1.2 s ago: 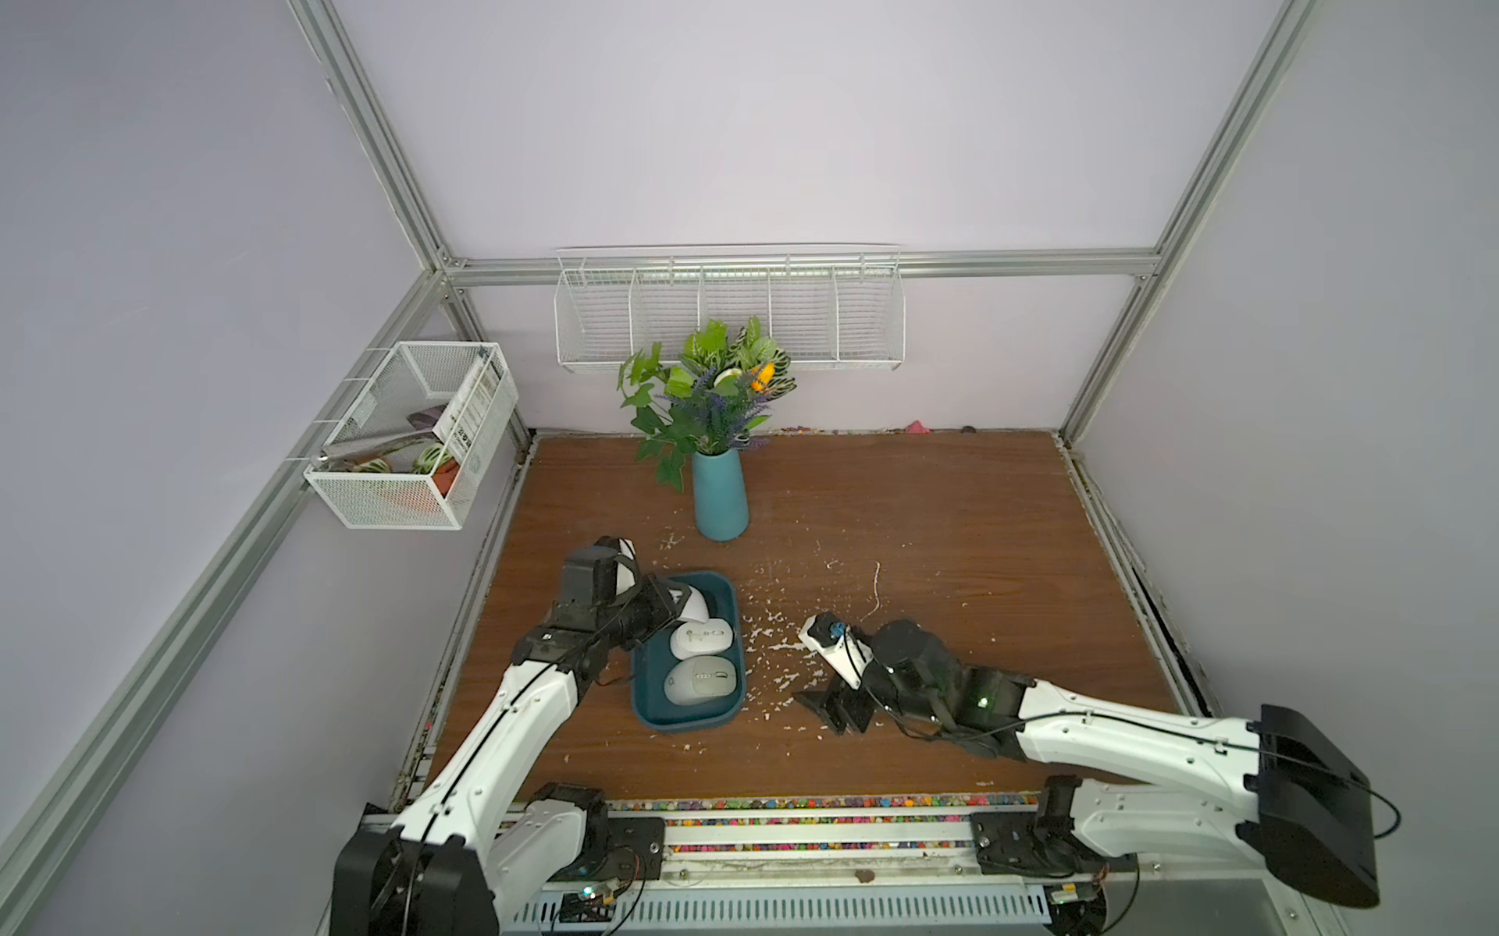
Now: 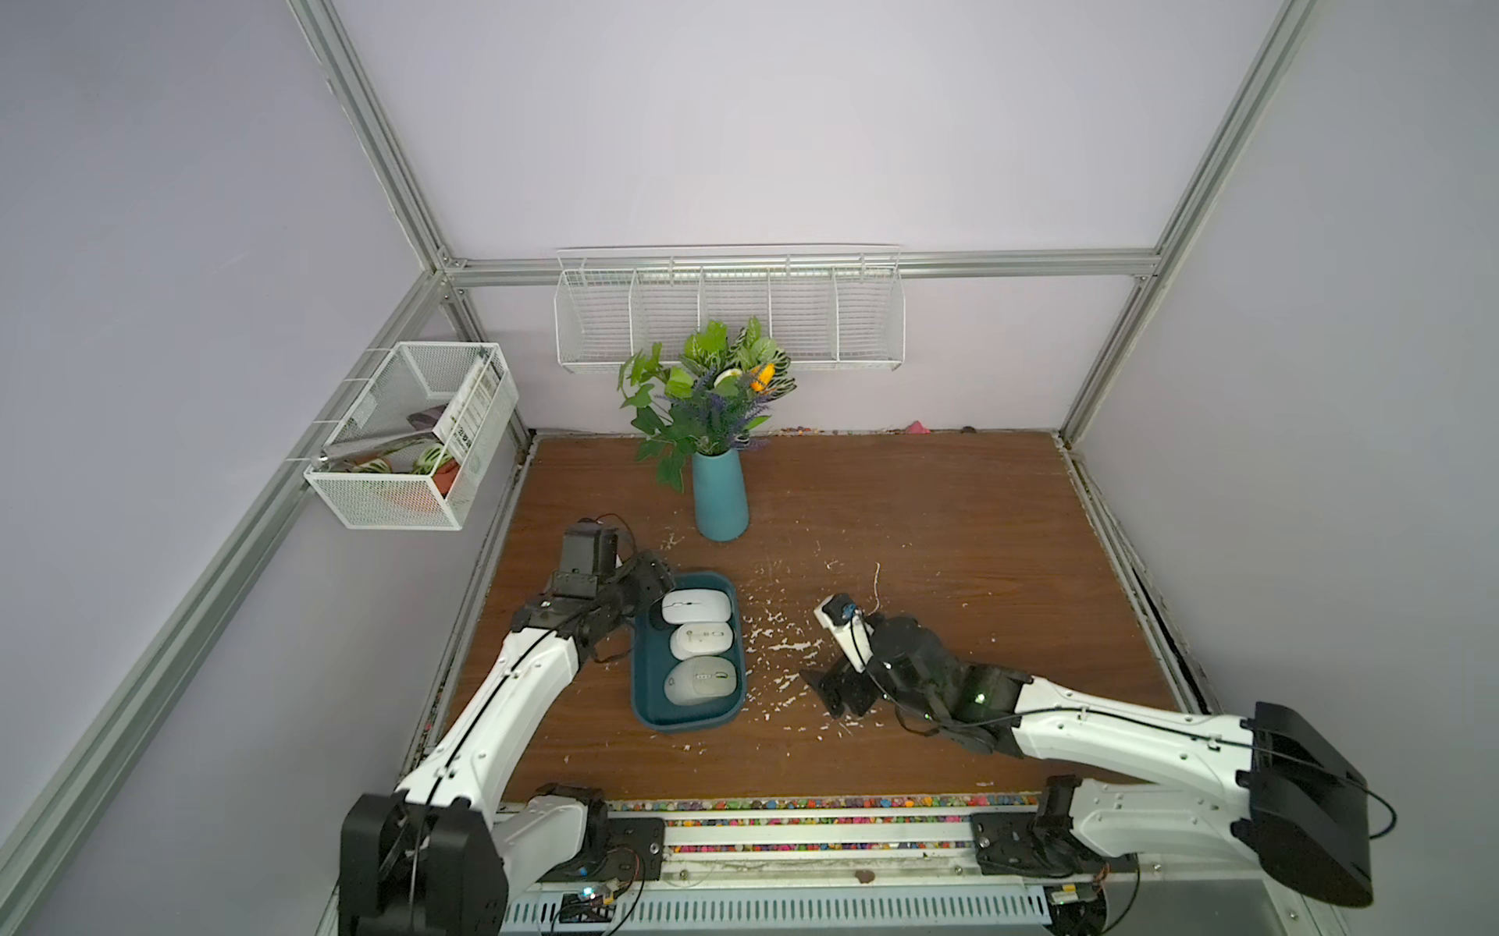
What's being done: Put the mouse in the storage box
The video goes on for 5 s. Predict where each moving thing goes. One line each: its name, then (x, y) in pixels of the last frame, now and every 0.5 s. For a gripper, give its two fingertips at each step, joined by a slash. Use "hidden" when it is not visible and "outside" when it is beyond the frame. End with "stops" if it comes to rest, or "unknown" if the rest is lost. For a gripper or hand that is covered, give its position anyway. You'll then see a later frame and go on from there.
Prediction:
silver computer mouse: hidden (958, 700) (958, 700) (958, 700) (957, 698) (949, 684) (942, 655) (867, 625) (791, 658) (765, 655) (745, 648)
robot's left gripper: (636, 594)/(672, 567) (624, 599)/(666, 581) (637, 607)/(680, 593) (638, 606)/(681, 593) (639, 607)/(682, 594) (640, 607)/(683, 594) (646, 608)/(689, 595) (690, 610)/(724, 604) (735, 629)/(758, 630) (745, 637)/(766, 635) (750, 638)/(759, 637)
robot's right gripper: (801, 667)/(844, 626) (906, 619)/(960, 637) (961, 650)/(1007, 701) (948, 668)/(987, 723) (929, 670)/(964, 721) (929, 675)/(951, 704) (919, 644)/(952, 661) (846, 649)/(876, 633) (788, 679)/(809, 642) (752, 670)/(770, 630) (744, 668)/(761, 629)

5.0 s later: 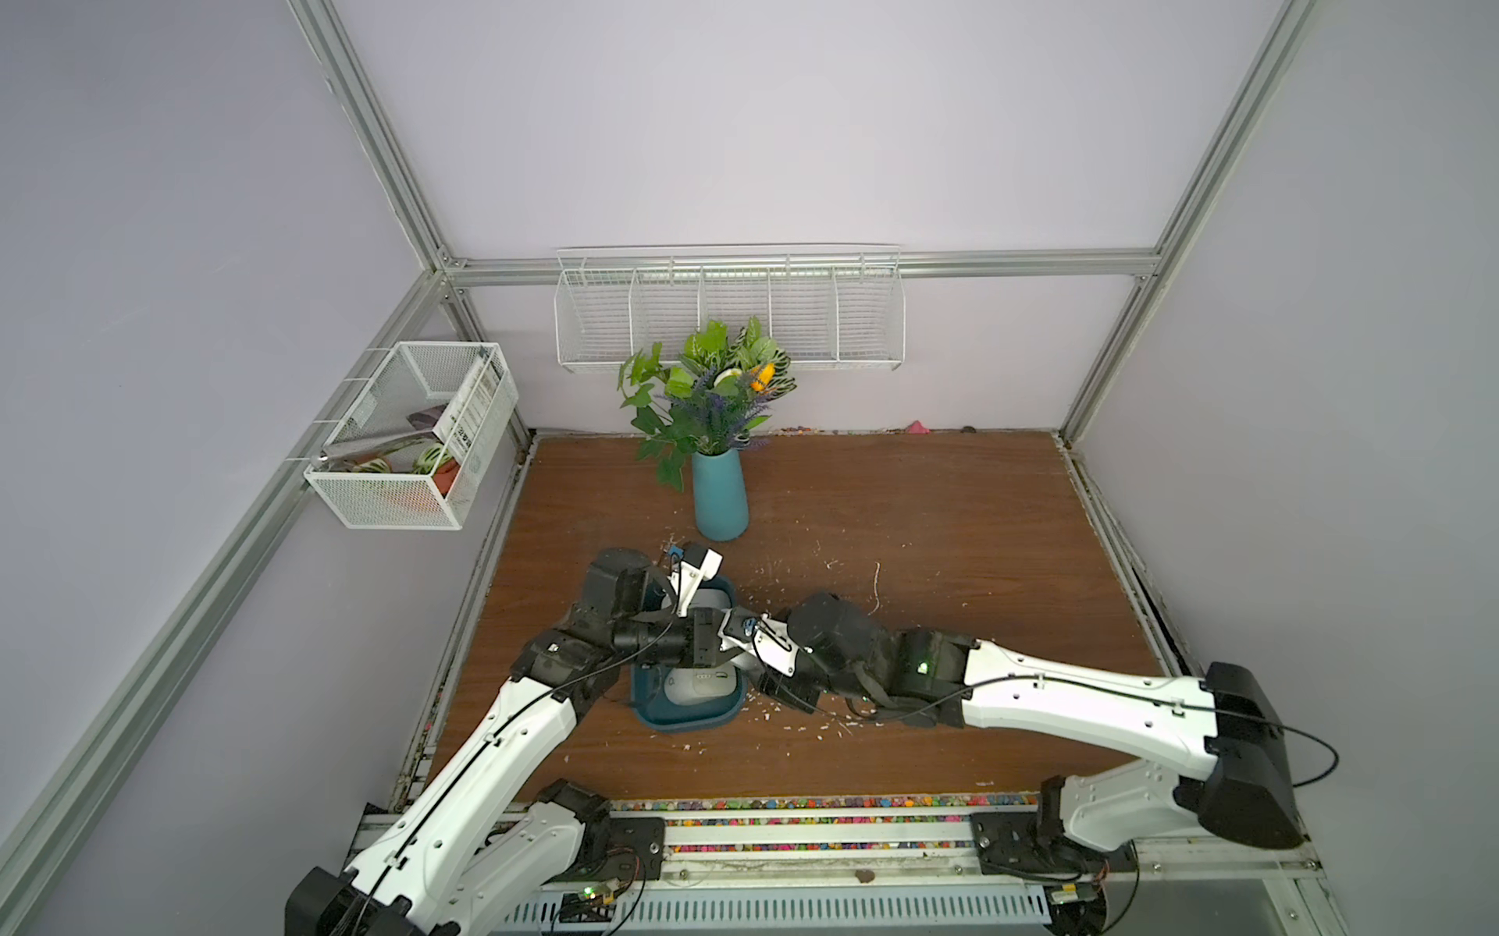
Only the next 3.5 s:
silver computer mouse: (745, 648) (721, 639) (696, 648) stops
robot's left gripper: (750, 638)/(759, 637) (719, 630)/(732, 628) (694, 643)/(707, 637) (695, 626)/(706, 618) (672, 637)/(715, 609) (579, 591)/(633, 560) (542, 626)/(606, 604) (562, 570)/(624, 562)
robot's right gripper: (744, 668)/(761, 629) (796, 654)/(839, 607) (848, 640)/(902, 611) (850, 634)/(905, 608) (851, 632)/(905, 608) (866, 621)/(923, 602) (1007, 575)/(1070, 593) (989, 577)/(1045, 587)

